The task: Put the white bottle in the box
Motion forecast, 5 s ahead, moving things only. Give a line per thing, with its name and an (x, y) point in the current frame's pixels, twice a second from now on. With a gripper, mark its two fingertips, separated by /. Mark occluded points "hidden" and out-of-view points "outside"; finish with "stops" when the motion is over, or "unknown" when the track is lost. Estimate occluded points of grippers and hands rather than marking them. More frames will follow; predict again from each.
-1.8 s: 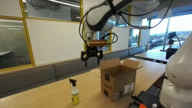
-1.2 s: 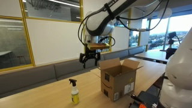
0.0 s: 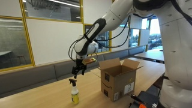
gripper: (83, 75)/(76, 78) (79, 78)/(73, 82) (76, 82)/(70, 86) (75, 83)/(69, 87) (77, 82)/(71, 87) (79, 81)/(74, 85) (78, 81)/(73, 86) (77, 82)/(72, 86) (77, 82)/(72, 87) (76, 84)/(73, 87) (76, 85)/(73, 87)

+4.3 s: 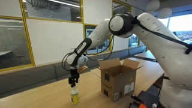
white spray bottle with yellow label: (74, 92) (75, 92) (76, 92) (80, 83) (87, 68) (94, 53) (105, 48) (111, 53) (114, 64) (117, 75) (119, 83)
gripper: (77, 83)/(72, 87) (76, 85)/(73, 87) (76, 84)/(74, 87) (80, 77)/(78, 79) (86, 62)/(84, 63) (95, 48)/(92, 49) (105, 41)/(102, 42) (112, 47)/(108, 48) (115, 54)/(111, 55) (117, 62)/(113, 62) (121, 62)/(113, 61)

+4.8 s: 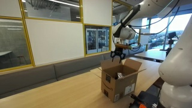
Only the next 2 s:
gripper: (120, 63)/(113, 62) (121, 61)/(113, 60) (124, 55)/(115, 55) (130, 45)/(120, 48) (130, 45)/(121, 46)

